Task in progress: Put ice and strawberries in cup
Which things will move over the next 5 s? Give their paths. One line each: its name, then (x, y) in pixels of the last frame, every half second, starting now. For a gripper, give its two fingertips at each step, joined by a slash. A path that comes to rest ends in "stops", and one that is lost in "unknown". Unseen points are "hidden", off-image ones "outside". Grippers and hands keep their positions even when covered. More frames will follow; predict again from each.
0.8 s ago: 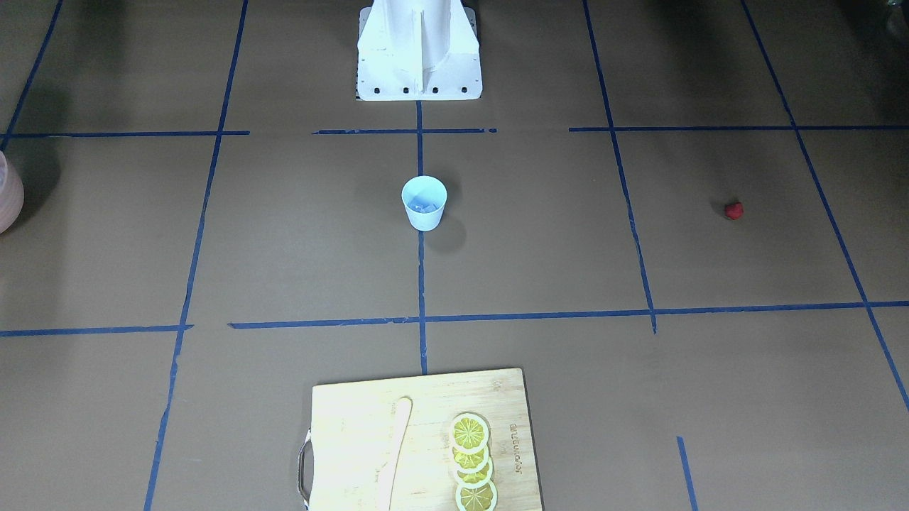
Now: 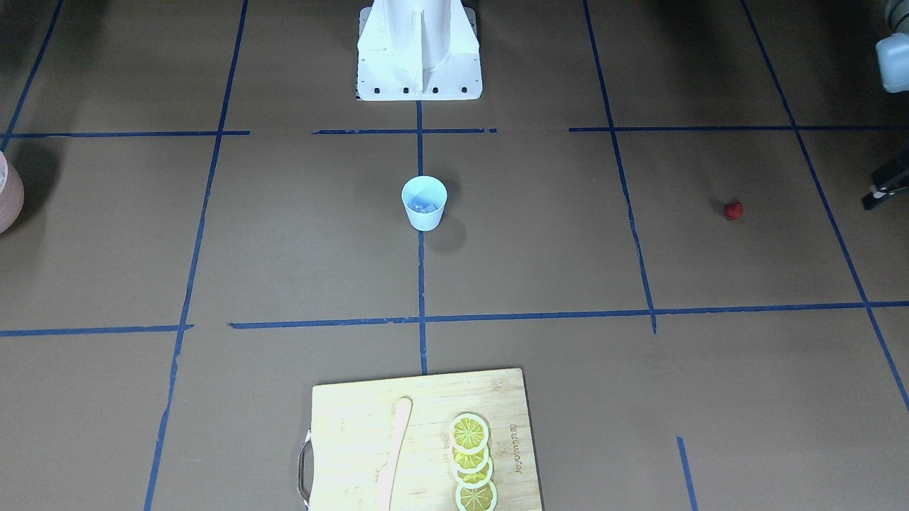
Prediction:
red strawberry: (734, 210) (734, 210) (734, 210) (734, 210) (734, 210) (734, 210) (730, 205) (715, 196) (676, 189) (606, 185) (539, 182)
robot's left gripper: outside/(884, 205) (828, 228)/(778, 223) (774, 218)/(729, 214) (763, 215)/(718, 211) (760, 214)/(715, 211) (750, 215)/(711, 211) (733, 214)/(719, 212) (725, 201)/(710, 199) (698, 197)/(682, 196) (616, 190)/(599, 191) (517, 180)/(499, 183)

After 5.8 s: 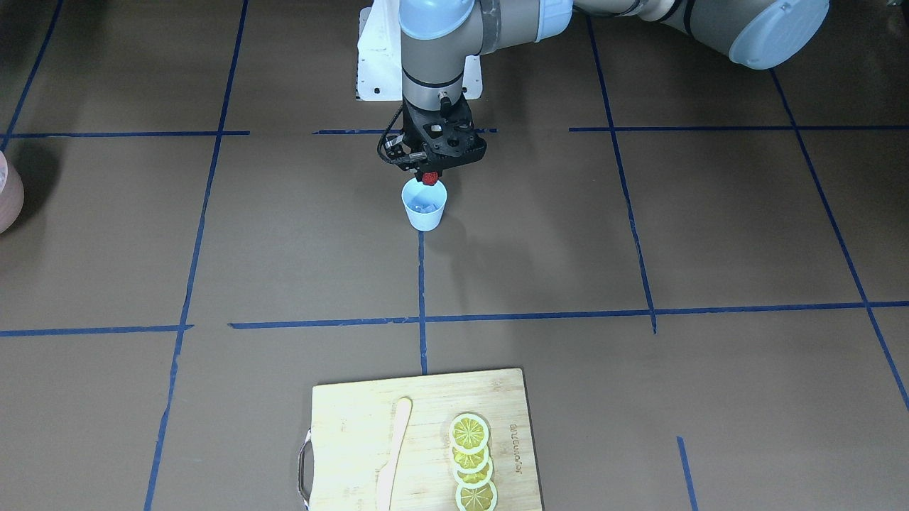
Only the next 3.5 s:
red strawberry: (430, 177) (430, 189) (430, 200) stops
robot's left gripper: (431, 183)/(414, 188) (439, 177)/(398, 187) (496, 185)/(442, 191) (647, 215)/(589, 209) (869, 230)/(806, 213) outside outside outside

